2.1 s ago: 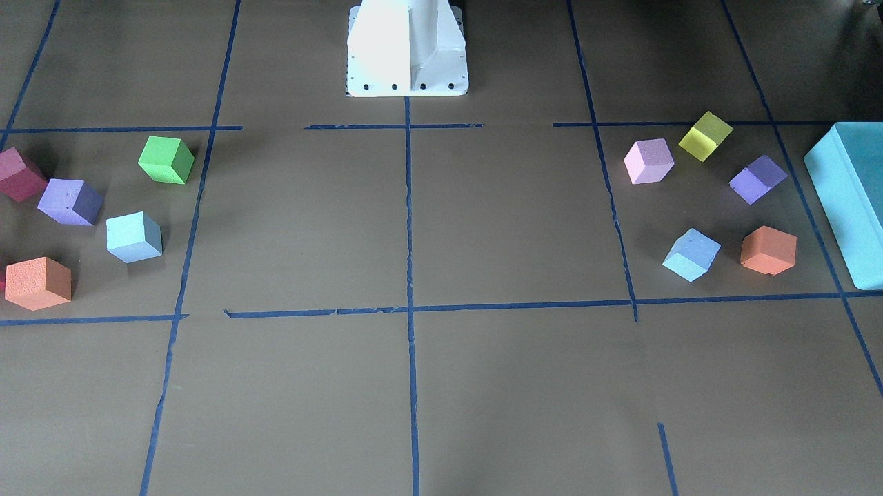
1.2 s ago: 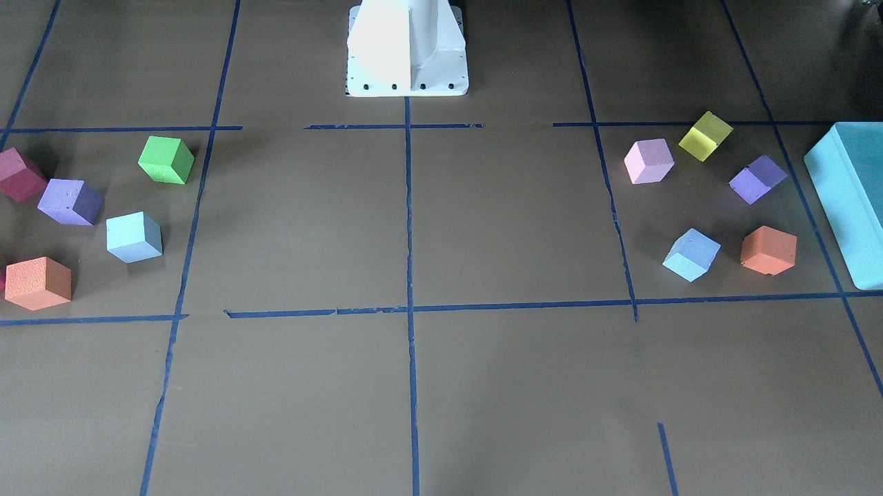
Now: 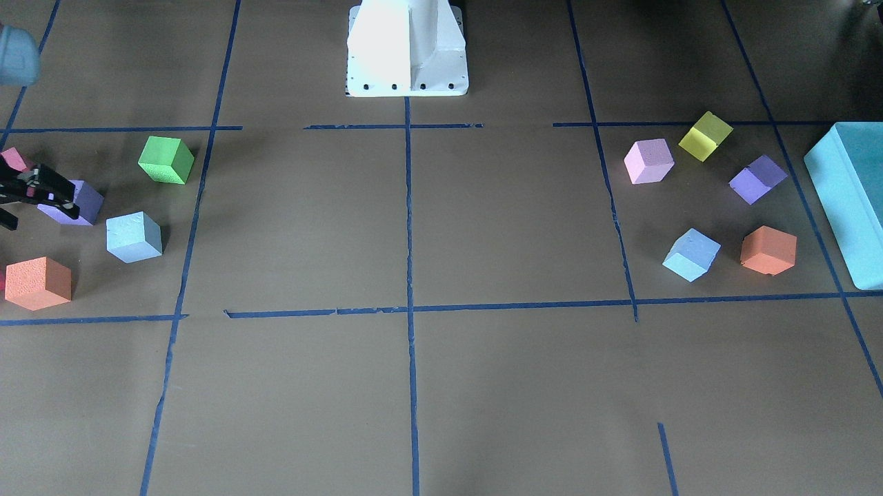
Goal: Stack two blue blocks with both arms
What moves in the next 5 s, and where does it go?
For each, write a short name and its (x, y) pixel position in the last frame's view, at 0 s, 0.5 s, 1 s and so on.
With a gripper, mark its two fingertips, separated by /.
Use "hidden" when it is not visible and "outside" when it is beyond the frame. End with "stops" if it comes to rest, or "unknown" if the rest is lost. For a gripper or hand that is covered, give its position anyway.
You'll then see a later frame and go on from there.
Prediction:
light blue block: (134, 237) (134, 237) (134, 237) (143, 236) (184, 229) (251, 225) (381, 226) (403, 226) (413, 226) stops
robot's left gripper: outside outside outside outside outside outside outside outside outside outside (854, 196)/(801, 175)
robot's right gripper: (74, 214)/(18, 224) (136, 224)/(83, 230) (154, 231)/(101, 238) (156, 239)/(106, 247) (159, 236)/(124, 243) (285, 220)/(251, 223) (401, 229)/(369, 226) (422, 239)/(390, 236) (432, 231)/(400, 231) (436, 212)/(385, 214) (297, 172)/(241, 174)

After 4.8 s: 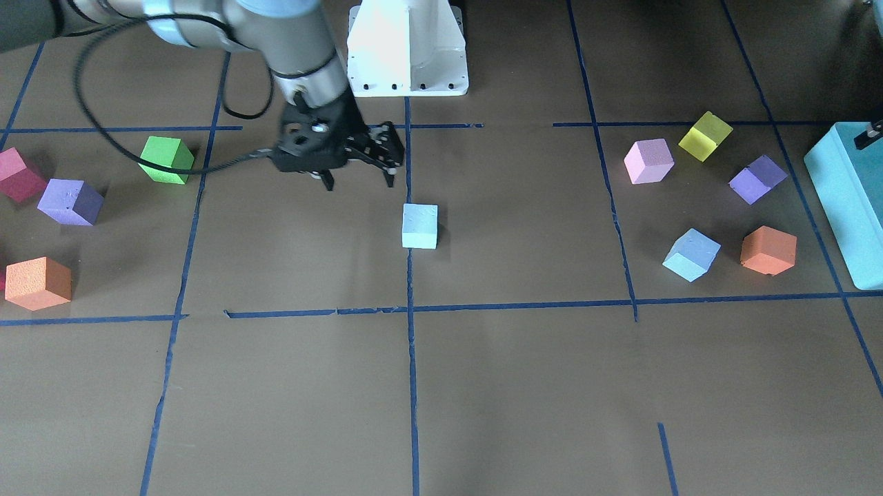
light blue block: (691, 255) (691, 255) (691, 255) (690, 254) (689, 254) (610, 236) (517, 215) (430, 196) (424, 203) (419, 210) (419, 210)
robot's left gripper: outside/(831, 161) (800, 233)/(748, 209) (732, 263)/(686, 239) (704, 265)/(661, 241) (701, 266)/(663, 246) (609, 258)/(582, 249) (473, 205)/(444, 198) (438, 204)/(409, 199) (433, 212)/(405, 210) stops
robot's right gripper: (342, 173)/(287, 176) (215, 183)/(158, 184) (138, 176)/(80, 181) (131, 178)/(72, 183) (131, 180)/(72, 184) (130, 179)/(71, 184) (125, 180)/(66, 184) (122, 181)/(63, 185) (120, 184)/(62, 186) stops

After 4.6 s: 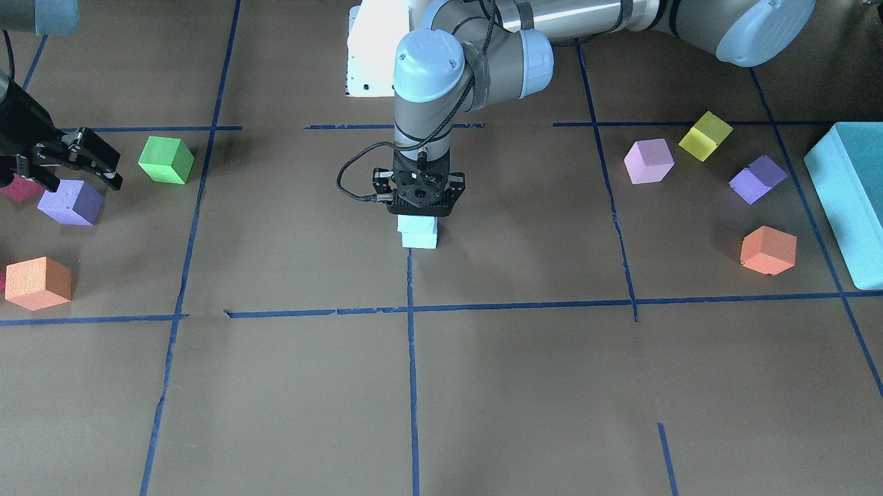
robot's left gripper: (433, 216)/(405, 215) (434, 215)/(406, 214) (435, 214)/(408, 213) (440, 215)/(406, 214) (446, 207)/(396, 203) (504, 180)/(445, 177) (693, 208)/(628, 194) outside/(823, 191) outside outside outside
robot's right gripper: (119, 186)/(61, 188) (120, 191)/(63, 194) (119, 197)/(62, 201) (119, 198)/(62, 201) (119, 198)/(62, 201) (113, 198)/(56, 202) (11, 205)/outside outside outside stops

